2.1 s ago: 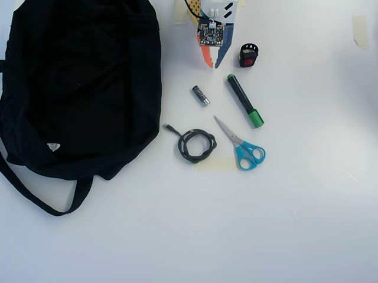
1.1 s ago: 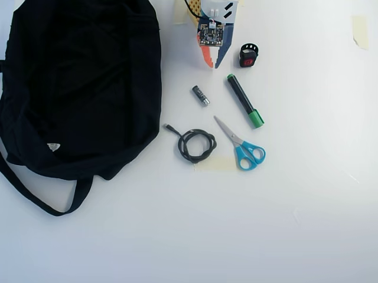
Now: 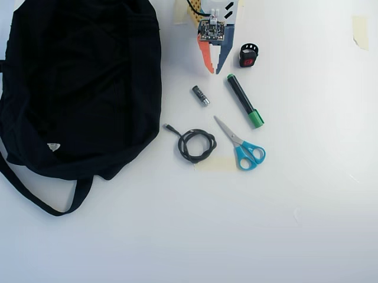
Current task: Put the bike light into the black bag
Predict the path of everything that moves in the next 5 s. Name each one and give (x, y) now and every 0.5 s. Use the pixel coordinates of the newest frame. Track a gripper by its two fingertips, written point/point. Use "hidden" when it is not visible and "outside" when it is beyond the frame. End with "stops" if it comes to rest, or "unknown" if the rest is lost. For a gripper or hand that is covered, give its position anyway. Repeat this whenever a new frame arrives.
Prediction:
orange and blue gripper: (213, 73)/(217, 74) (223, 83)/(228, 84) (233, 97)/(239, 97) (240, 124)/(247, 125) (236, 146)/(242, 147) (226, 137)/(232, 138) (236, 100)/(242, 99) (244, 75)/(249, 74) (249, 70)/(254, 69) (255, 64)/(259, 64) (257, 38)/(262, 38)

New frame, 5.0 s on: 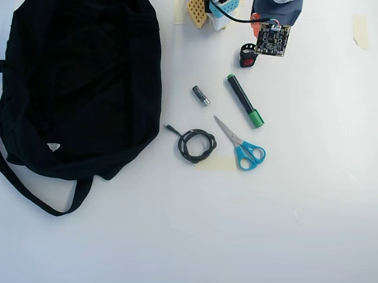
orange and blue gripper: (257, 38)/(262, 38) (253, 34)/(258, 33) (251, 37)/(256, 36) (250, 41)/(255, 40) (269, 44)/(273, 42) (258, 51)/(260, 47) (244, 55)/(246, 50) (245, 57)/(246, 50) (250, 58)/(249, 49) (254, 60)/(252, 47) (256, 67)/(252, 46)

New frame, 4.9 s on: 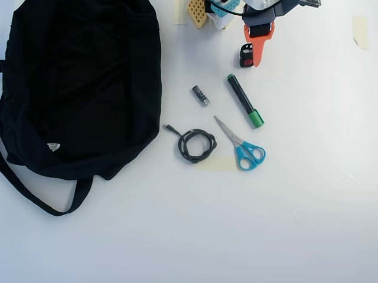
black and red bike light: (249, 55) (249, 55) (249, 55) (249, 55) (247, 52) (251, 56) (254, 59) (229, 63) (184, 66) (139, 48) (95, 23)
orange and blue gripper: (256, 67)/(252, 45) (254, 68)/(251, 46) (248, 71)/(247, 48) (243, 72)/(244, 48) (243, 64)/(244, 49) (243, 68)/(248, 53) (244, 72)/(252, 57) (215, 72)/(228, 61) (167, 70)/(186, 65) (124, 47)/(143, 49) (84, 18)/(99, 28)

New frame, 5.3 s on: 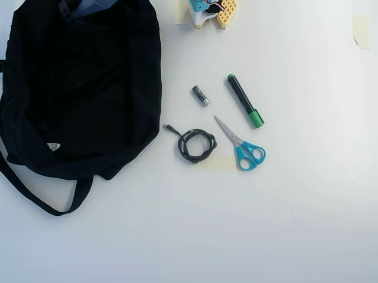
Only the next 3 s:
black and red bike light: (68, 9) (72, 31) (76, 53) (76, 57) stops
orange and blue gripper: (59, 0)/(73, 16) (92, 35)/(107, 47) (125, 70)/(141, 79) (182, 94)/(188, 96) (216, 88)/(220, 89) (224, 74)/(229, 75) (223, 68)/(227, 68)

